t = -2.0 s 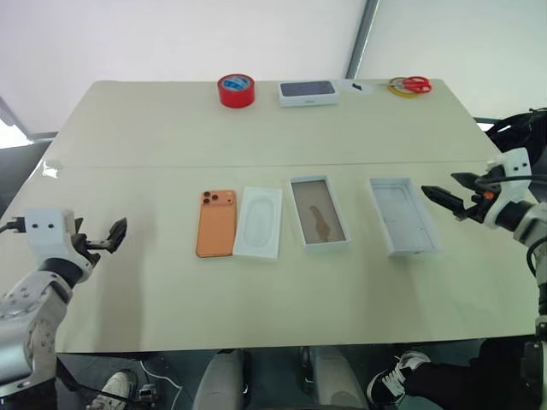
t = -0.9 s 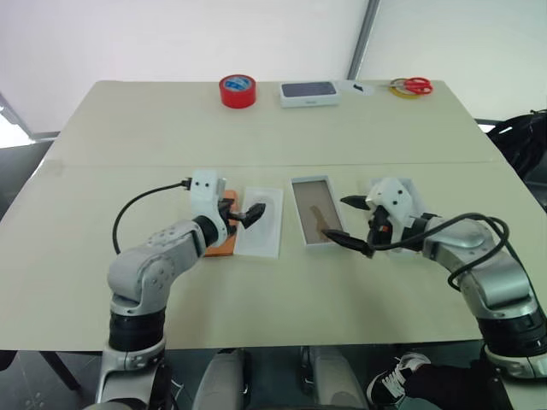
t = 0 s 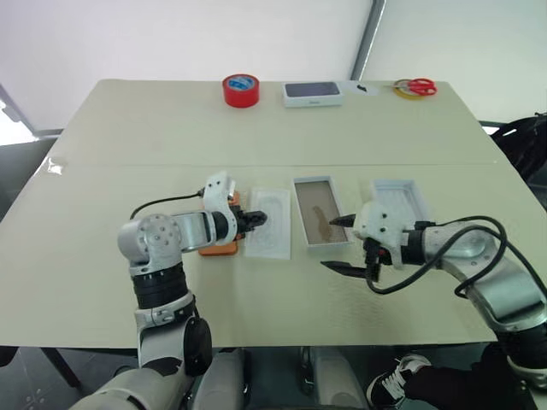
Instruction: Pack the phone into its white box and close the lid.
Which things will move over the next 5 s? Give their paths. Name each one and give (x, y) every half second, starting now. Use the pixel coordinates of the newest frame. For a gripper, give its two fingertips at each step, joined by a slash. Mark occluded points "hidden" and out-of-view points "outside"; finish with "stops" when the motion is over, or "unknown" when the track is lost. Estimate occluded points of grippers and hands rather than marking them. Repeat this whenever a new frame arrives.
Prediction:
white insert tray: (268, 223) (265, 217) (240, 191) (238, 176) (265, 195) (269, 205) (277, 212) stops
white box base with brown interior: (319, 213) (319, 213) (313, 213) (284, 214) (285, 217) (285, 217) (284, 217) stops
left gripper: (267, 216)/(259, 220) (251, 211)/(252, 218) (224, 187)/(223, 191) (221, 172)/(220, 177) (249, 190)/(251, 196) (254, 199)/(256, 204) (260, 198)/(254, 203) (249, 191)/(228, 193) (236, 211)/(212, 202) (224, 230)/(197, 211) (223, 237)/(196, 215)
right gripper: (320, 262)/(329, 223) (319, 262)/(322, 229) (308, 252)/(312, 244) (287, 248)/(290, 236) (317, 237)/(322, 206) (321, 236)/(328, 206) (317, 233)/(324, 207) (302, 210)/(306, 200) (291, 214)/(294, 206) (281, 218)/(283, 212) (277, 229)/(278, 223)

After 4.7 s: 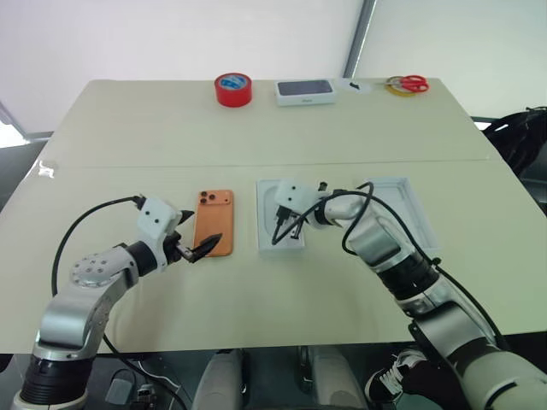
orange phone: (216, 223) (216, 223) (216, 223) (216, 223) (216, 223) (216, 223) (217, 223) (216, 221) (215, 219) (217, 217) (236, 212)
white insert tray: (279, 214) (279, 216) (279, 217) (278, 223) stops
white box base with brown interior: (279, 217) (279, 218) (279, 220) (278, 226) stops
left gripper: (222, 234)/(194, 213) (224, 240)/(197, 216) (226, 248)/(202, 222) (228, 255)/(205, 226) (209, 237)/(182, 220) (206, 228)/(181, 225) (218, 226)/(197, 231) (225, 221)/(209, 229) (219, 215)/(212, 222) (214, 211)/(210, 216) (229, 205)/(225, 210)
right gripper: (277, 222)/(279, 216) (277, 233)/(278, 228) (275, 239)/(276, 234) (269, 242)/(270, 239) (255, 225)/(257, 222) (236, 221)/(237, 217) (230, 231)/(231, 226) (231, 234)/(232, 230) (229, 237)/(230, 233) (234, 232)/(234, 228) (261, 219)/(262, 215)

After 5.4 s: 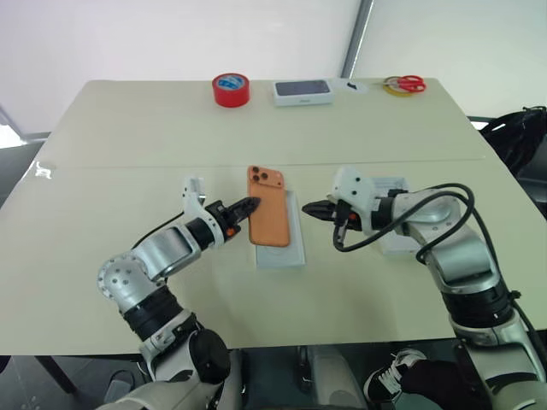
orange phone: (268, 206) (280, 222) (286, 226) (286, 226) (293, 225) (309, 227) (349, 236) stops
white box base with brown interior: (279, 230) (286, 230) (286, 230) (286, 230) (293, 229) (310, 230) (350, 238) stops
white box lid with phone picture: (403, 216) (403, 216) (403, 216) (403, 216) (407, 218) (410, 220) (410, 220) (410, 219) (411, 219) (398, 206) (338, 175)
left gripper: (261, 199)/(256, 205) (273, 214)/(269, 220) (291, 207)/(279, 214) (255, 200)/(241, 206) (262, 219)/(253, 222) (286, 232)/(283, 235) (322, 238)/(319, 240) (305, 231)/(302, 233) (300, 240)/(297, 243) (292, 238)/(290, 241) (270, 209)/(268, 212)
right gripper: (302, 209)/(303, 207) (315, 214)/(316, 212) (317, 214)/(319, 212) (324, 213)/(327, 209) (324, 223)/(326, 220) (332, 237)/(333, 233) (376, 243)/(378, 236) (384, 239)/(392, 223) (382, 224)/(389, 222) (371, 205)/(376, 211) (326, 178)/(329, 179)

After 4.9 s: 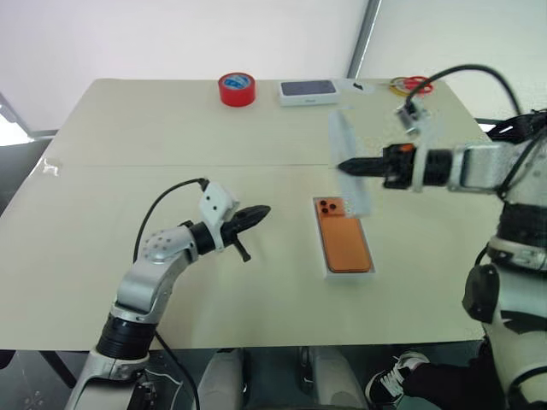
white box lid with phone picture: (350, 164) (291, 221) (318, 228) (329, 229) (338, 232) (345, 234) (350, 233) (353, 233) (353, 234) (351, 235) (348, 236)
left gripper: (271, 208)/(268, 211) (268, 214)/(265, 217) (310, 227)/(308, 230) (311, 233)/(309, 236) (304, 239)/(301, 241) (316, 237)/(313, 240) (322, 235)/(320, 238) (325, 233)/(322, 236) (325, 228)/(323, 231) (326, 208)/(324, 212) (312, 198)/(309, 202)
right gripper: (337, 167)/(340, 168) (283, 222)/(286, 224) (326, 208)/(328, 204) (350, 214)/(353, 211) (362, 218)/(364, 214) (367, 225)/(369, 221) (370, 227)/(371, 224) (373, 228)/(374, 224) (374, 234)/(376, 230) (372, 247)/(374, 244) (375, 225)/(378, 224)

